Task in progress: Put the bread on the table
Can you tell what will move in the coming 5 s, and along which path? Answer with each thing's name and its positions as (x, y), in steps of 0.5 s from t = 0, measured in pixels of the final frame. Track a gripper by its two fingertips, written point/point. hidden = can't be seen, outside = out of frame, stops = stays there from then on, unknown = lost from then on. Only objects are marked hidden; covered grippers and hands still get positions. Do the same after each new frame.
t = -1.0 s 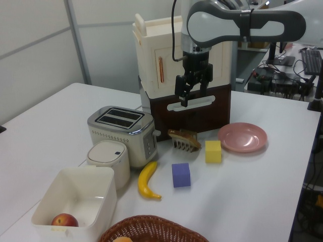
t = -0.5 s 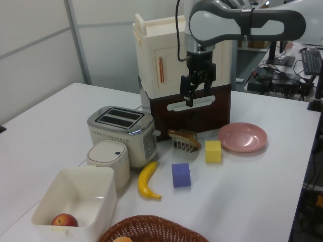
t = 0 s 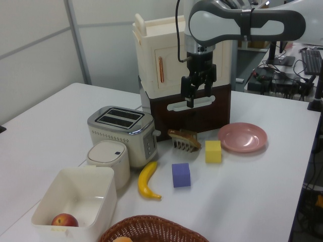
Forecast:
gripper: (207, 96)/(191, 107) (199, 117)/(185, 130) (178, 150)/(162, 167) (175, 187)/(162, 212) (185, 205)/(176, 232) (191, 227)/outside outside outside outside outside outside

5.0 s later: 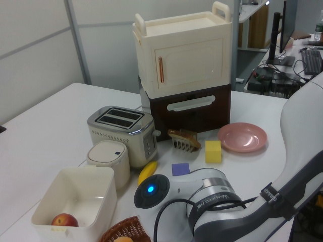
long bread roll: hidden hidden hidden (163, 188) (162, 178) (159, 178) (163, 185) (192, 205) (189, 208) (185, 213) (186, 212)
gripper: outside outside (177, 240)/outside (172, 185)/(170, 188) (170, 175)/(168, 178) (167, 176)/(165, 178) (169, 173)/(161, 183) (175, 159)/(159, 178) (191, 111)/(174, 125) (202, 91)/(183, 101) (204, 93)/(187, 103)

